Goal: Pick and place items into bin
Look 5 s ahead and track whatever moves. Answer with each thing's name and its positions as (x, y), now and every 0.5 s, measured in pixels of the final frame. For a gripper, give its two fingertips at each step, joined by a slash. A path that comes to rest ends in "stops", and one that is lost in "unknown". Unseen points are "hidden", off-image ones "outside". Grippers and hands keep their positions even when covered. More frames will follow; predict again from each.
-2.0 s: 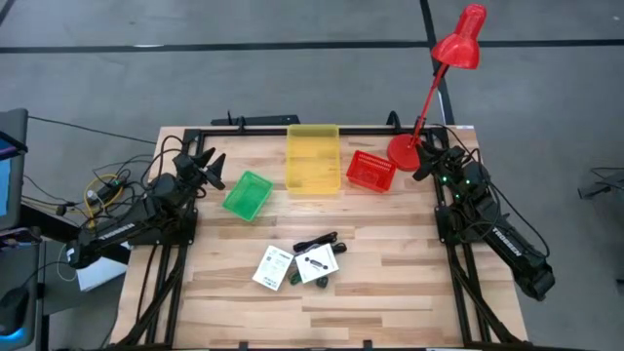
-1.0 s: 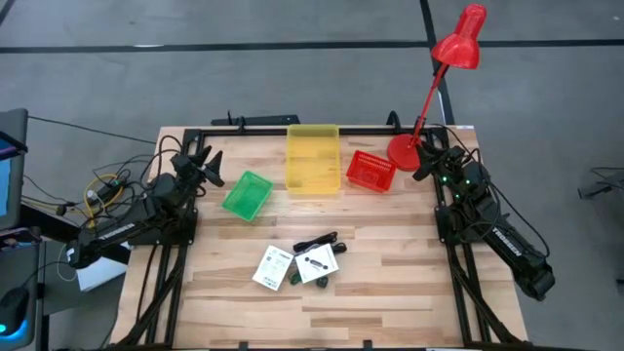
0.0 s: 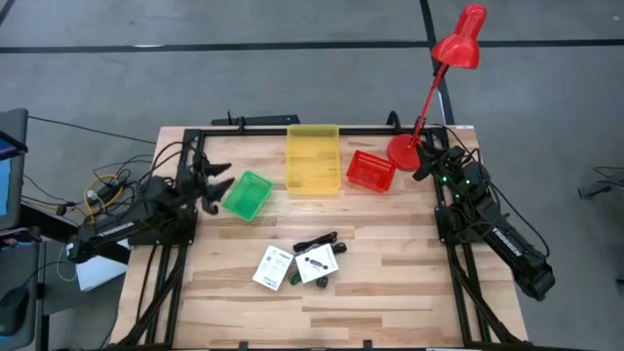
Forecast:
robot's left gripper: (233, 166)/(235, 179) (237, 202)/(233, 218) (237, 215)/(233, 232) (249, 217)/(248, 235) (246, 232)/(245, 248) (245, 247)/(242, 261) (243, 261)/(237, 271) (242, 275)/(236, 284) (246, 278)/(242, 283) (249, 279)/(246, 283) (252, 284)/(249, 289)

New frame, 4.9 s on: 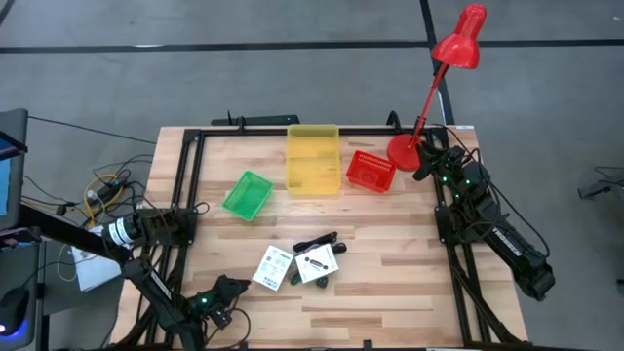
white printed leaflet: (273, 267) (273, 267) (273, 267) (273, 267) (273, 267) (273, 267) (274, 265) (273, 265) (269, 259) (261, 248) (254, 238)
robot's left gripper: (251, 282)/(248, 287) (256, 281)/(253, 286) (260, 277)/(257, 282) (263, 272)/(259, 278) (264, 270)/(260, 276) (264, 270)/(260, 276) (263, 272)/(260, 275) (262, 273)/(261, 274) (262, 272)/(262, 273) (261, 266)/(261, 267) (245, 247)/(245, 248)

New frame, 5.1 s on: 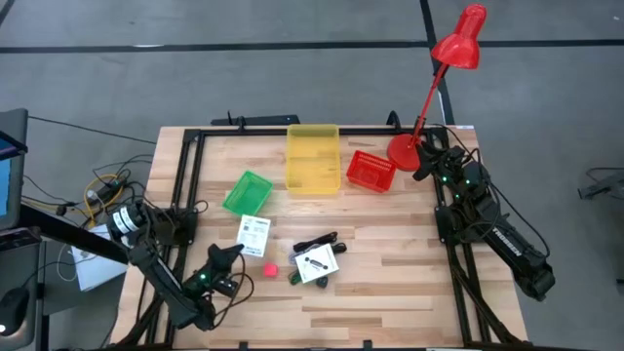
white printed leaflet: (253, 236) (250, 222) (247, 206) (239, 194) (235, 188) (233, 185) (238, 190) (237, 189) (239, 197) stops
robot's left gripper: (242, 245)/(242, 245) (242, 230)/(242, 231) (241, 215)/(240, 216) (231, 193)/(230, 194) (227, 185)/(226, 186) (228, 194)/(226, 194) (232, 200)/(230, 200) (232, 196)/(230, 196) (233, 196)/(229, 196) (234, 194)/(229, 194) (235, 189)/(228, 189)

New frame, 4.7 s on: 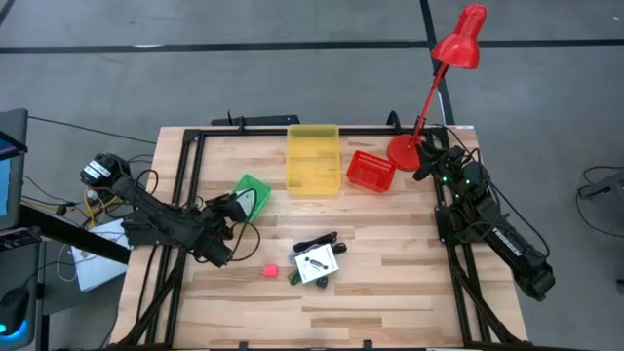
robot's left gripper: (235, 193)/(229, 193) (232, 184)/(225, 184) (231, 182)/(226, 184) (245, 209)/(244, 217) (240, 255)/(235, 267) (227, 295)/(217, 305) (244, 264)/(239, 276) (250, 237)/(248, 249) (258, 235)/(257, 247) (264, 230)/(264, 241) (264, 228)/(265, 239)
robot's right gripper: (416, 144)/(420, 142) (416, 144)/(420, 142) (416, 144)/(420, 142) (416, 144)/(420, 142) (416, 144)/(420, 142) (416, 144)/(420, 142) (416, 144)/(420, 142) (416, 144)/(420, 142) (419, 139)/(423, 137) (409, 170)/(410, 162) (402, 195)/(401, 187)

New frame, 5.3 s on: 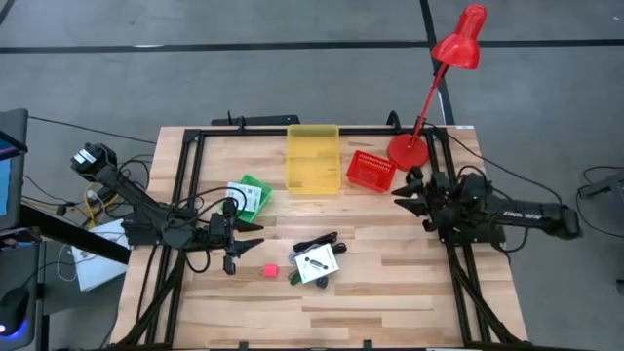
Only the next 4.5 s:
robot's right gripper: (394, 201)/(391, 194) (378, 213)/(376, 208) (365, 229)/(366, 224) (358, 242)/(361, 239) (350, 252)/(353, 250) (336, 270)/(340, 267) (333, 271)/(337, 268) (331, 266)/(335, 264) stops

